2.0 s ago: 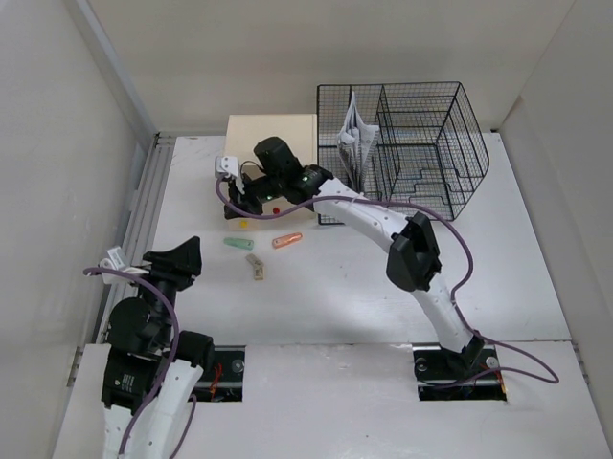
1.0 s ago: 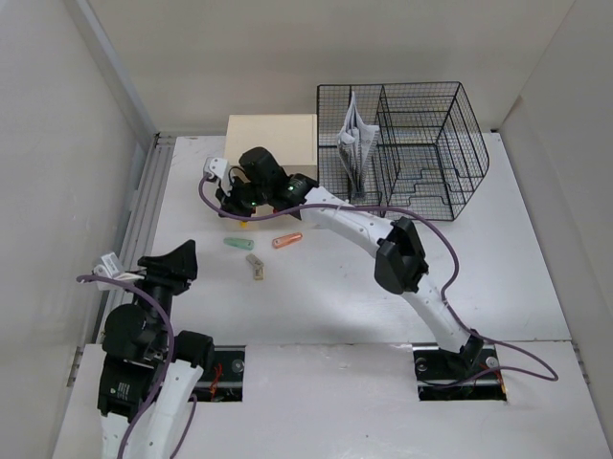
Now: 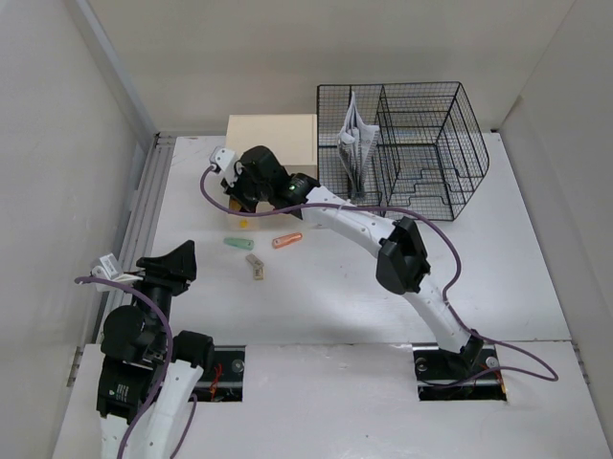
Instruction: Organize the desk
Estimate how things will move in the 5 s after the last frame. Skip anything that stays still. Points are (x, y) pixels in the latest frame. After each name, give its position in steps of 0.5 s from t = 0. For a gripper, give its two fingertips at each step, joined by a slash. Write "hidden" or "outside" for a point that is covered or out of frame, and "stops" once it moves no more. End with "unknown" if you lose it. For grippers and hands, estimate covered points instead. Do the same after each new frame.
small drawer with yellow knob: (243, 210) (243, 210) (243, 210) (243, 210) (243, 210) (243, 210) (243, 210) (243, 209) (243, 204) (242, 200) (243, 198)
robot's right gripper: (231, 197)/(231, 197) (230, 197)/(230, 197) (225, 187)/(225, 187) (225, 176)/(225, 176) (223, 179)/(223, 179) (224, 186)/(224, 186) (225, 190)/(225, 190) (220, 212)/(220, 212) (254, 227)/(254, 227) (262, 206)/(262, 206) (249, 216)/(249, 216)

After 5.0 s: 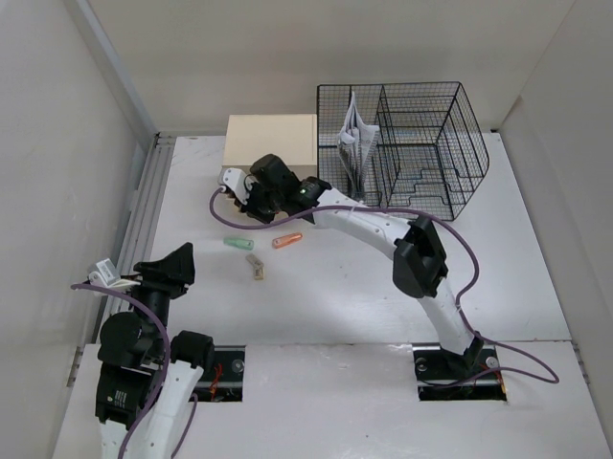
robot's left gripper: (176, 251)/(188, 243) (176, 251)/(188, 243) (176, 251)/(188, 243) (177, 251)/(188, 243) (179, 249)/(191, 242) (231, 248)/(242, 236) (245, 235)/(256, 222) (263, 217)/(270, 210) (276, 203)/(283, 194) (281, 197)/(289, 189) (284, 195)/(288, 191)
robot's right gripper: (249, 215)/(249, 215) (253, 182)/(253, 182) (246, 193)/(246, 193) (252, 195)/(252, 195) (252, 212)/(252, 212) (289, 192)/(289, 192) (330, 171)/(333, 165) (327, 178)/(328, 175) (326, 178)/(327, 175) (323, 184)/(324, 181) (323, 185)/(324, 182)

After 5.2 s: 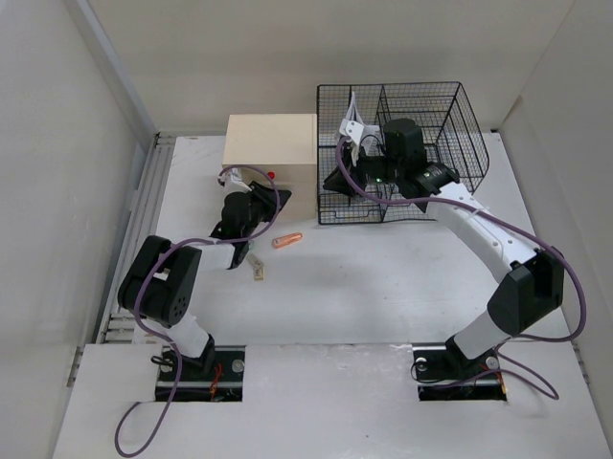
drawer with blue knob: (287, 193) (287, 203) stops
robot's left gripper: (286, 195)/(289, 192) (287, 215)/(290, 212) (282, 235)/(297, 221) (259, 215)/(260, 215) (197, 223)/(198, 222) (179, 235)/(188, 229) (167, 239)/(175, 233) (159, 244)/(174, 233) stops
robot's right gripper: (322, 185)/(323, 182) (320, 189)/(321, 186) (319, 198)/(322, 187) (317, 207)/(317, 207) (284, 244)/(284, 244) (249, 269)/(249, 259) (247, 270)/(257, 256) (248, 268)/(260, 255) (250, 267)/(260, 258) (254, 264)/(256, 262) (252, 246)/(255, 242)

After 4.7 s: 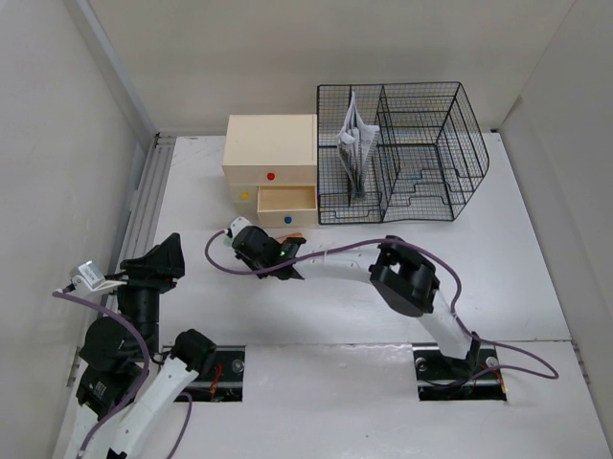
robot's right gripper: (256, 264)/(260, 261) (252, 227)/(256, 223) (283, 199)/(287, 196) (272, 206)/(273, 205) (252, 275)/(257, 265) (257, 295)/(258, 279) (255, 287)/(257, 270) (260, 280)/(262, 263) (262, 274)/(263, 266) (257, 270)/(256, 261) (279, 196)/(283, 187)

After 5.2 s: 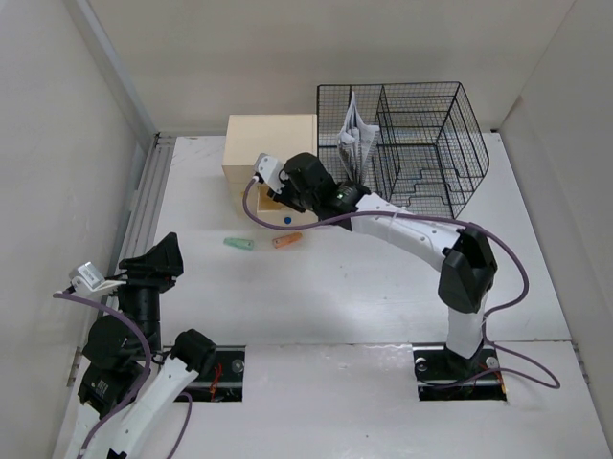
drawer with blue knob: (287, 206) (287, 206) (287, 206) (287, 205) (287, 193) stops
robot's left gripper: (156, 245)/(171, 233) (156, 245)/(171, 233) (156, 245)/(171, 233) (156, 245)/(171, 233) (156, 245)/(171, 233) (204, 238)/(214, 229) (254, 233)/(262, 225) (268, 220)/(274, 213) (270, 217)/(276, 210) (274, 212)/(278, 208) (274, 214)/(277, 211)
robot's right gripper: (289, 194)/(294, 184) (289, 191)/(289, 191) (283, 212)/(283, 212) (285, 221)/(285, 221) (292, 188)/(292, 188) (284, 207)/(287, 200) (313, 163)/(321, 148) (315, 173)/(320, 161) (314, 175)/(319, 162) (313, 178)/(317, 165) (312, 180)/(315, 167)

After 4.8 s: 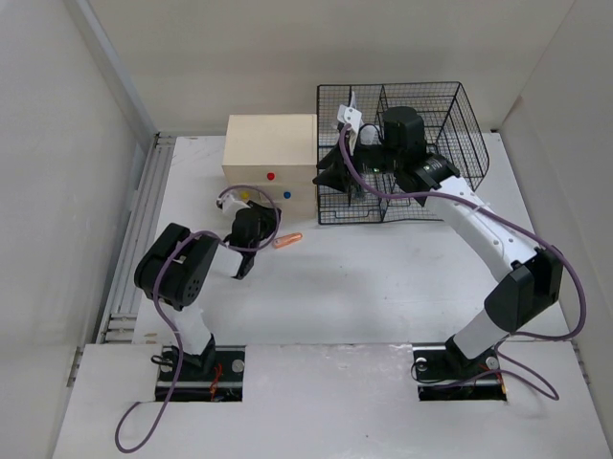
wide drawer with red knob: (275, 209) (274, 219) (273, 228) (275, 225) stops
orange highlighter: (286, 240) (287, 242) (287, 258) (288, 259) (288, 259) (288, 259) (288, 259) hidden hidden hidden (286, 253)
robot's left gripper: (275, 212)/(278, 209) (272, 231)/(275, 228) (277, 255)/(278, 254) (272, 246)/(280, 237) (275, 235)/(282, 229) (232, 219)/(236, 216) (190, 234)/(217, 226) (179, 236)/(205, 229) stops
robot's right gripper: (312, 180)/(315, 167) (311, 181)/(314, 168) (311, 182)/(314, 169) (311, 183)/(313, 170) (310, 185)/(312, 174) (303, 215)/(302, 209) (300, 263)/(295, 251) (294, 273)/(290, 261) (292, 270)/(288, 257) (284, 259)/(283, 246) (279, 260)/(279, 254)

